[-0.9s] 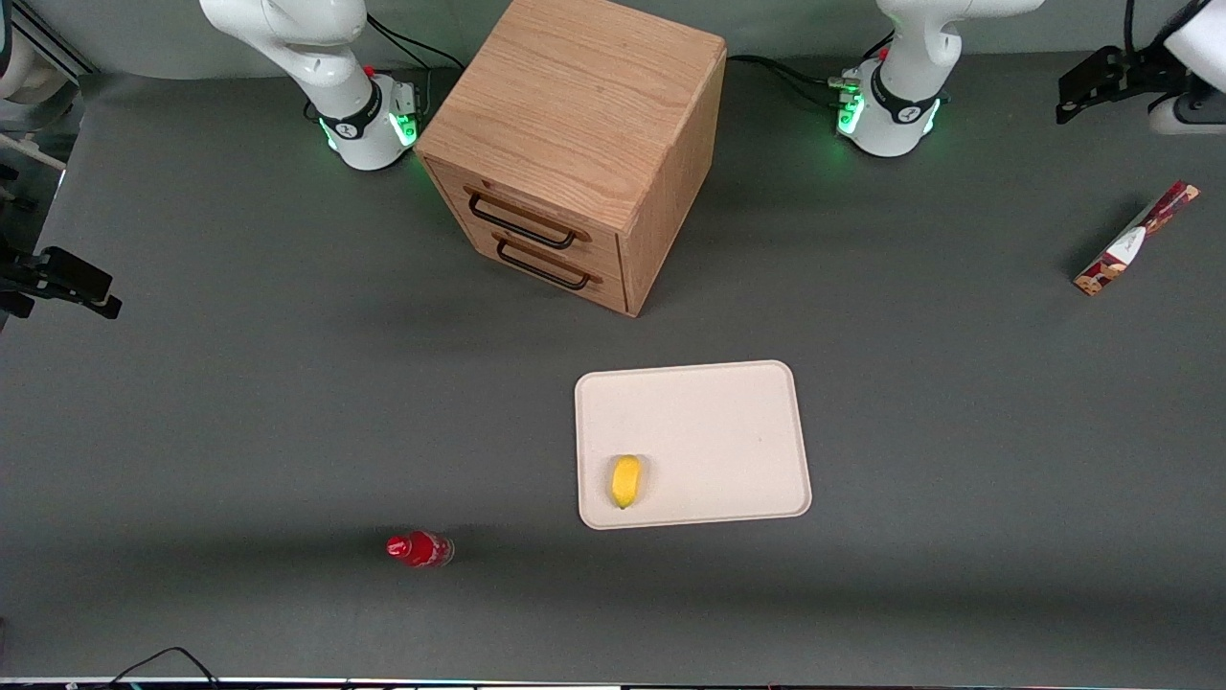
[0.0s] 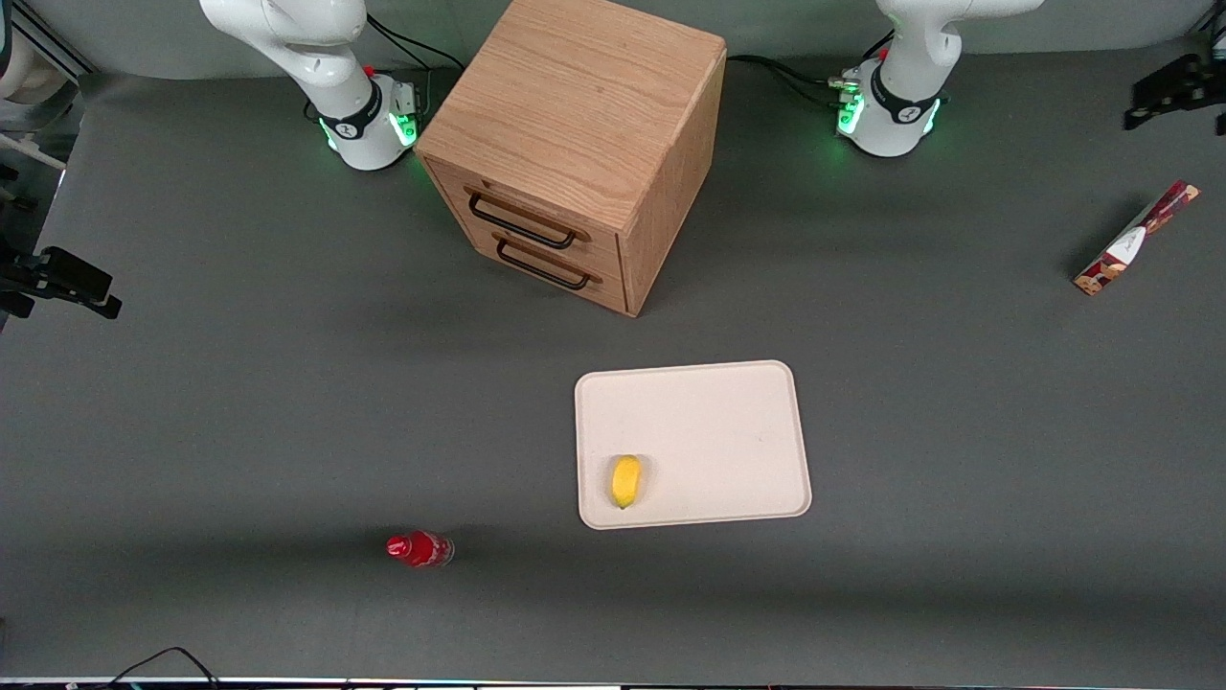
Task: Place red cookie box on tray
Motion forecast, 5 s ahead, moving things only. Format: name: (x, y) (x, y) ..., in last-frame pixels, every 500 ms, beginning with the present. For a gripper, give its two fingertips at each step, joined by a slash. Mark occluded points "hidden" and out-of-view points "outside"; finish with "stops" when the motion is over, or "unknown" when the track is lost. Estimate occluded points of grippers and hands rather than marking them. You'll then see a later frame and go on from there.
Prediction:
red cookie box: (1136, 238) (1136, 238) (1136, 238) (1136, 238) (1136, 238) (1140, 242) (1162, 250) (1188, 253) (1094, 263) (1000, 272) (879, 334)
gripper: (1128, 124)/(1215, 129) outside (1219, 143)/outside (1145, 165)/(1193, 193) (1122, 193)/(1170, 219) (1116, 232)/(1135, 245) (1145, 253)/(1148, 255) (1224, 247)/(1224, 249) outside (1039, 272)/(1042, 273) (843, 357)/(846, 357)

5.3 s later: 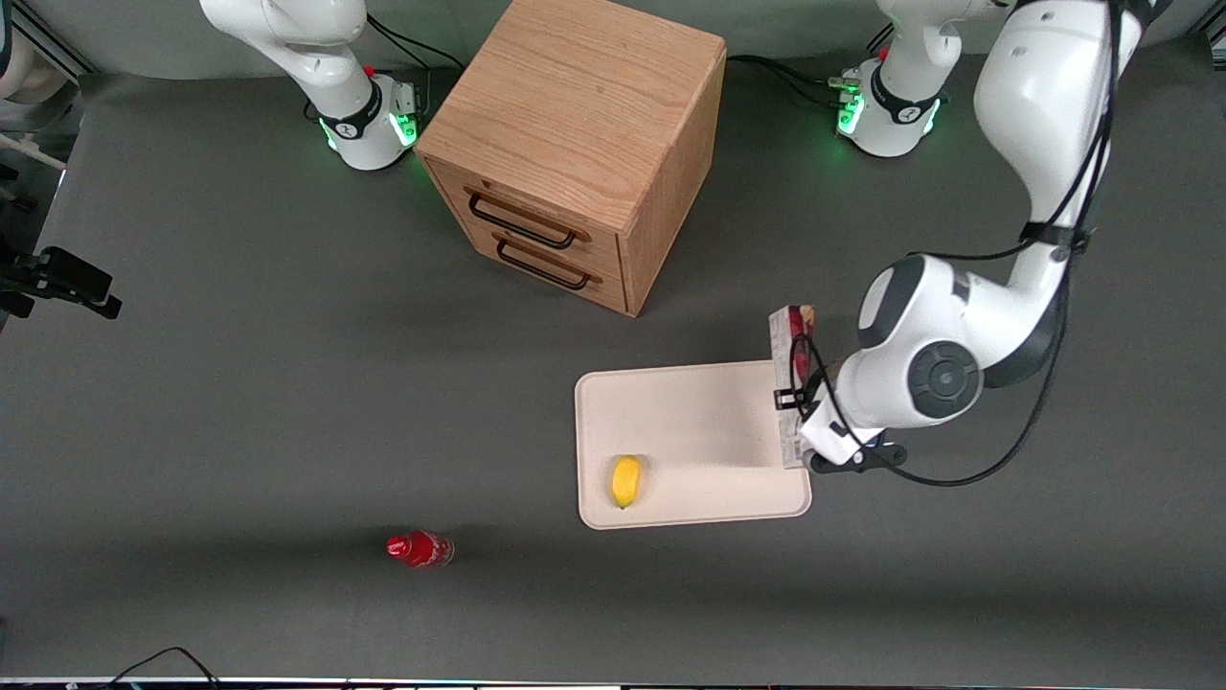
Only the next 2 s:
red cookie box: (793, 385) (776, 412) stops
gripper: (794, 399)/(797, 398) (772, 419)/(780, 418) (795, 403)/(849, 392) (940, 300)/(1013, 295) (1060, 155)/(1142, 161)

